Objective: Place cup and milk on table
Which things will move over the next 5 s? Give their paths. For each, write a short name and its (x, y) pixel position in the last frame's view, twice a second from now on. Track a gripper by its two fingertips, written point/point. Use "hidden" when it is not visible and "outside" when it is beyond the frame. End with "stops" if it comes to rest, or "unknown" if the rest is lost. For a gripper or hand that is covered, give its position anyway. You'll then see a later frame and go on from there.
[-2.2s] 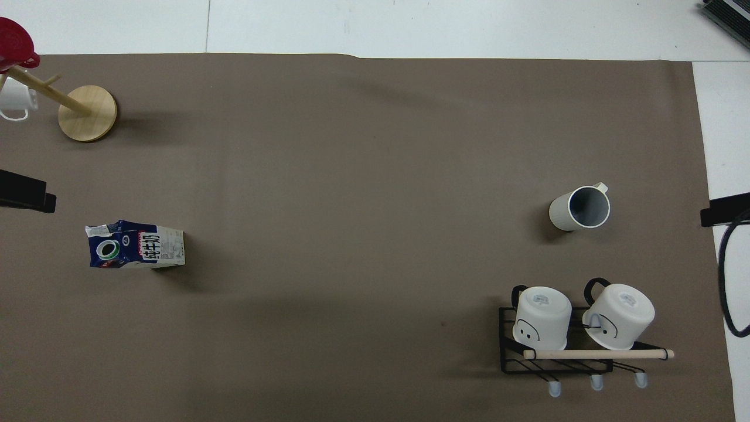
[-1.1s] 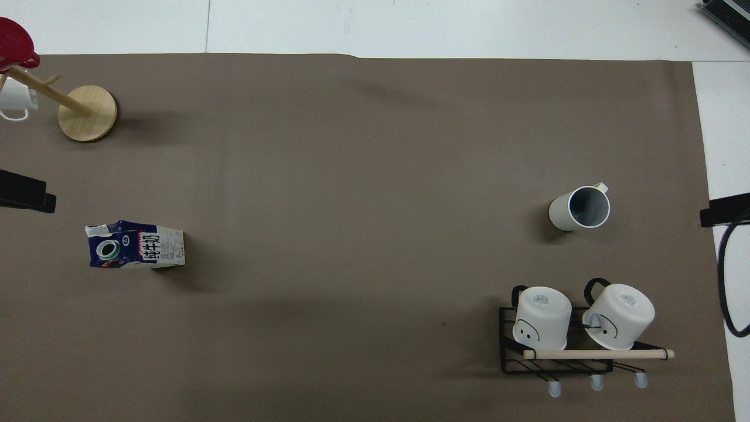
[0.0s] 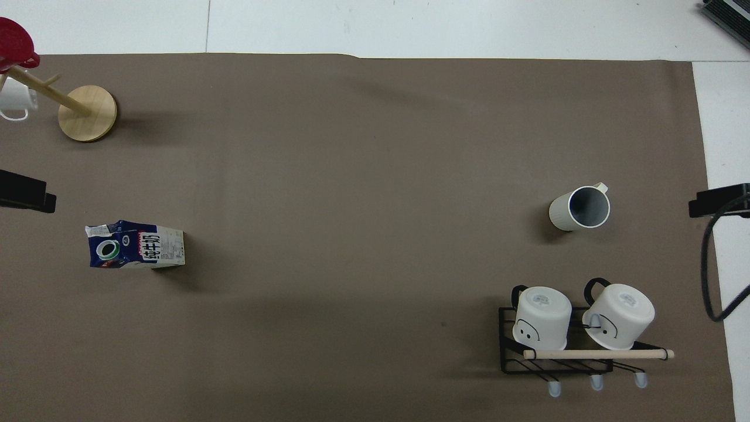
white cup with grey interior: (580, 209) (580, 209) (580, 209) (580, 209) (580, 209) (580, 209) (579, 209) (568, 202) (512, 203) (471, 206) hidden
robot's left gripper: (46, 203)/outside (46, 203)/outside (46, 203)/outside (46, 206)/outside (33, 207)/outside (17, 207)/outside (24, 203)/outside (62, 210)/outside (79, 215)/(16, 220) (104, 231)/(46, 235) (120, 241)/(66, 245)
robot's right gripper: outside/(696, 208) (675, 182)/(615, 183) (617, 193)/(568, 194) (596, 207)/(551, 209) (589, 212)/(546, 215) (580, 214)/(548, 216) (562, 215)/(560, 215) (551, 203)/(549, 203) (501, 198)/(499, 198) (428, 209)/(426, 209) (380, 226)/(378, 226)

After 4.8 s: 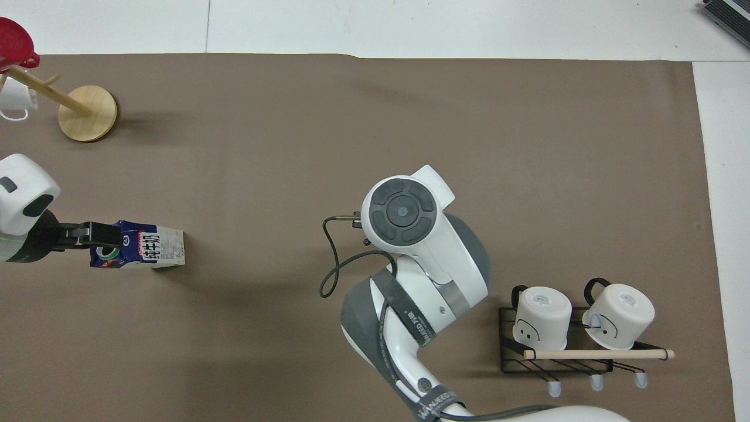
blue and white milk carton: (136, 245) (136, 245) (136, 245) (137, 245) (137, 242) (184, 241) (256, 237) (294, 234) (306, 233) stops
robot's left gripper: (114, 240)/(59, 244) (135, 242)/(83, 245) (142, 242)/(99, 244) (135, 243)/(110, 244) (132, 240)/(110, 241) (173, 239)/(151, 240) (255, 236)/(233, 239) (296, 230)/(275, 233) (303, 231)/(283, 233) (314, 229)/(267, 236) (294, 234)/(239, 242)
robot's right gripper: (392, 224)/(389, 224) (366, 225)/(364, 225) (359, 230)/(357, 230) (361, 232)/(358, 231) (375, 230)/(343, 229) (403, 214)/(357, 209) (462, 202)/(410, 195) (560, 209)/(501, 206) (643, 230)/(582, 228) (704, 249)/(644, 243) (729, 239)/(668, 233)

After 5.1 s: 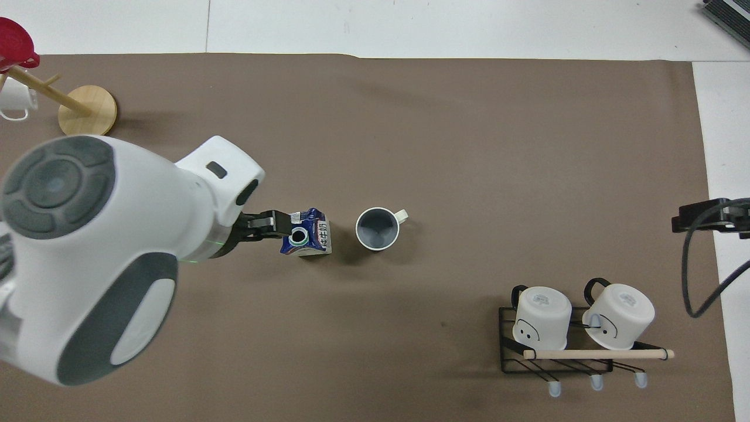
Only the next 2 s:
robot's left gripper: (274, 230)/(216, 238) (123, 218)/(55, 220) (51, 225)/outside (42, 225)/outside (40, 233)/outside
robot's right gripper: (741, 231)/(677, 225) outside/(726, 219) outside/(724, 229) outside/(707, 232) outside/(693, 233)

